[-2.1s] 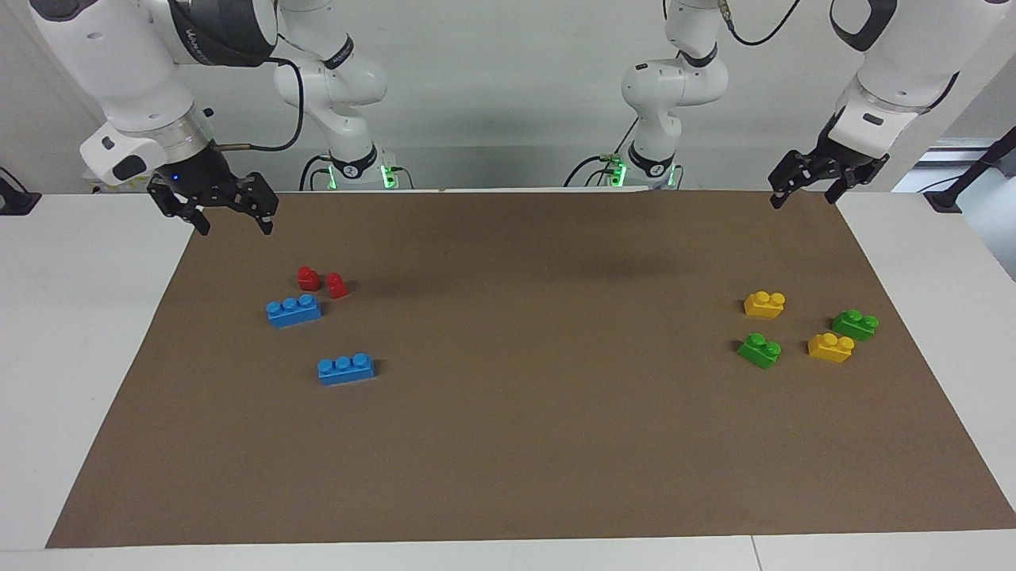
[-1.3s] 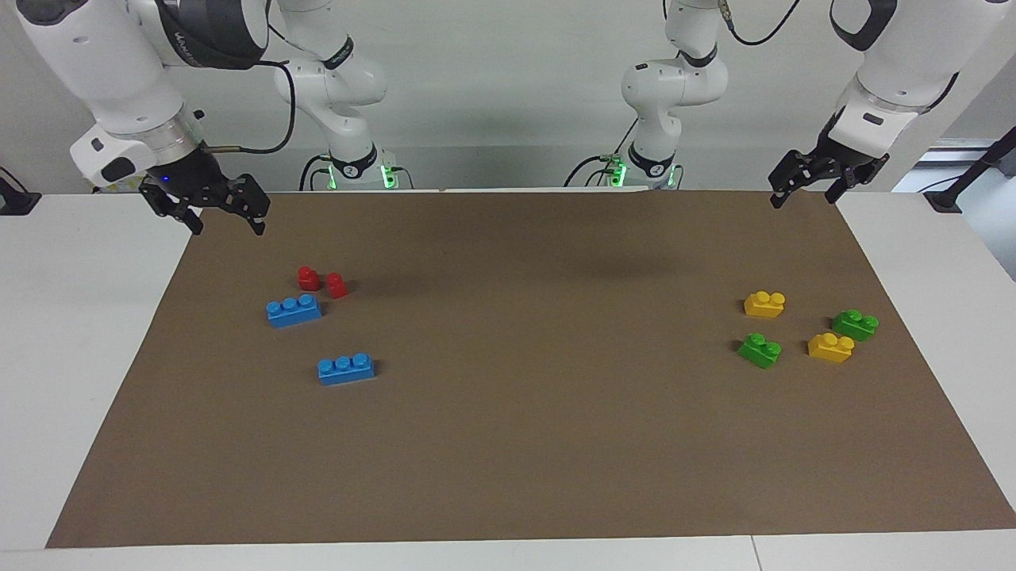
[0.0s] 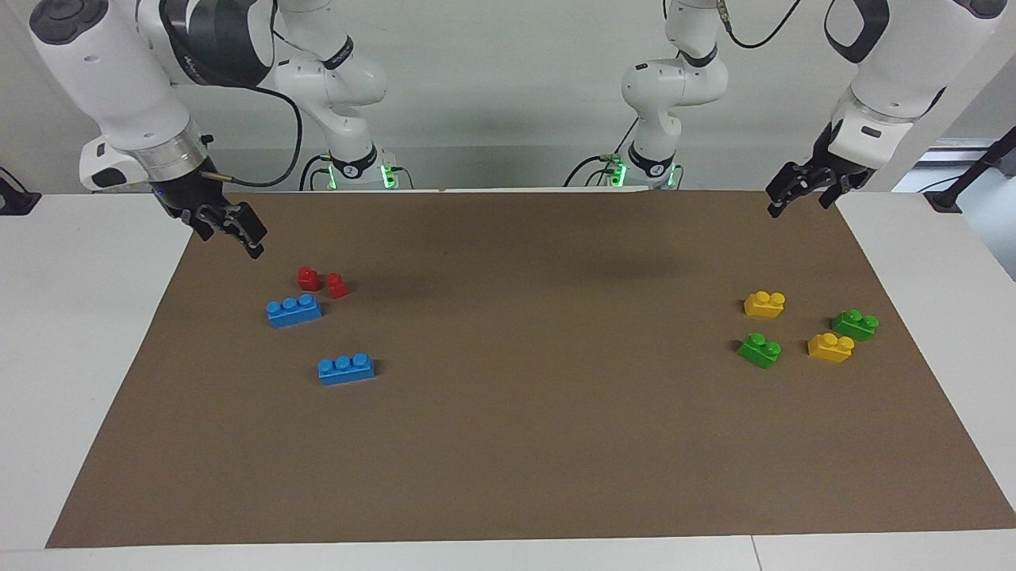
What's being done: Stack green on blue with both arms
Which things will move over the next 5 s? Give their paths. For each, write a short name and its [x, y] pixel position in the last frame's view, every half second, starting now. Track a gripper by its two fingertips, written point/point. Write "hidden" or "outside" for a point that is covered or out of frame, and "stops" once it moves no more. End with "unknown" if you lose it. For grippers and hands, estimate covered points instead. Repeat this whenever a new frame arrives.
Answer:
robot's left gripper: [777, 213]/[824, 204] [774, 247]/[812, 229] [787, 297]/[814, 271] [788, 323]/[809, 295] [780, 342]/[800, 313] [784, 366]/[793, 333] [775, 374]/[785, 341] [765, 374]/[776, 341] [765, 373]/[774, 343] [764, 365]/[768, 354] [762, 366]/[765, 354]
robot's right gripper: [211, 238]/[257, 255] [263, 273]/[279, 307] [292, 297]/[296, 336] [301, 319]/[304, 360] [308, 329]/[313, 369] [317, 337]/[323, 377] [316, 347]/[319, 387] [319, 350]/[320, 389] [324, 351]/[324, 390] [330, 357]/[330, 391] [336, 369]/[336, 383]

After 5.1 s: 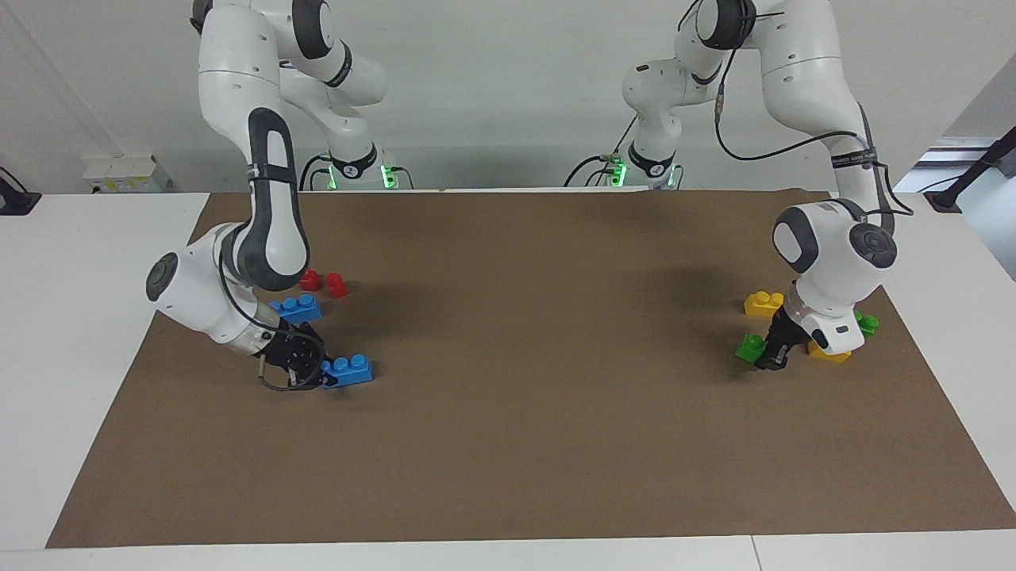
long blue brick: [345, 371] [394, 351] [446, 332] [509, 325] [535, 320] [544, 314] stops
green brick: [756, 349] [749, 325] [740, 302] [696, 290] [642, 285] [600, 282] [579, 287] [564, 295] [553, 300] stops
robot's left gripper: [763, 366]/[766, 354] [764, 345]/[765, 332] [753, 318]/[752, 304] [705, 305]/[701, 290] [660, 299]/[655, 285] [615, 295]/[610, 281] [589, 298]/[584, 285] [578, 309]/[573, 297] [568, 312]/[564, 301] stops
robot's right gripper: [335, 369]/[335, 383] [337, 362]/[337, 377] [431, 329]/[433, 344] [495, 322]/[495, 337] [532, 312]/[532, 326] stops

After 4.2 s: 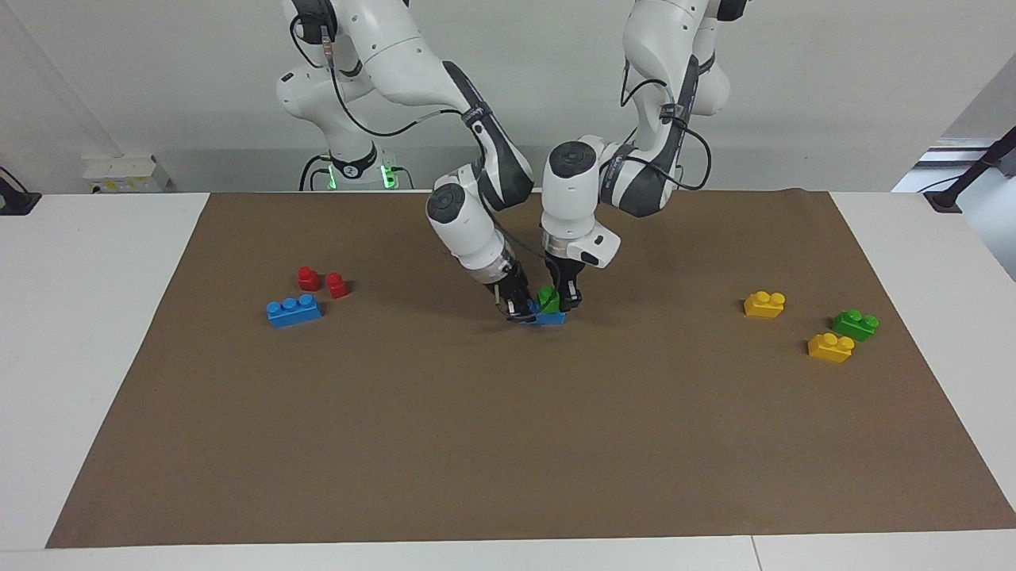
robot's left gripper: [565, 312]/[561, 300] [563, 313]/[558, 301] [561, 310]/[557, 298] [561, 312]/[557, 300] [560, 315]/[557, 304] [583, 333]/[572, 303] [602, 329]/[588, 296] [615, 318]/[602, 284] [632, 307]/[622, 272] [671, 295]/[665, 256] [729, 276]/[733, 238]
robot's right gripper: [532, 308]/[532, 321] [532, 308]/[532, 321] [532, 308]/[532, 321] [532, 308]/[532, 321] [532, 308]/[532, 321] [522, 306]/[522, 331] [510, 310]/[508, 339] [443, 316]/[446, 352] [354, 306]/[374, 336] [287, 269]/[326, 286] [254, 203]/[303, 209]

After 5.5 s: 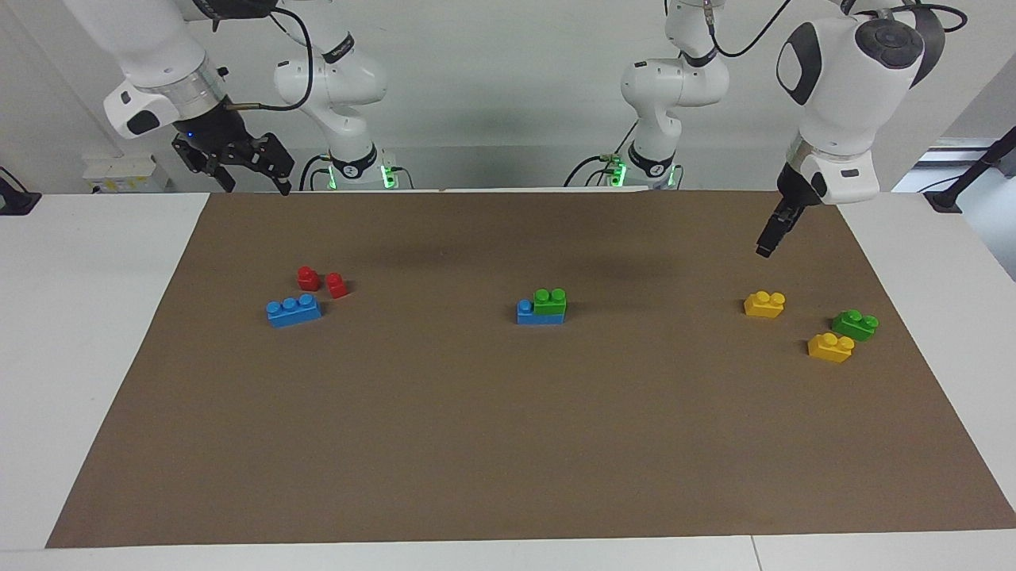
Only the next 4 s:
robot's left gripper: [766, 253]/[787, 221] [775, 217]/[821, 201] [769, 198]/[820, 191] [758, 199]/[807, 196] [764, 205]/[814, 202] stops

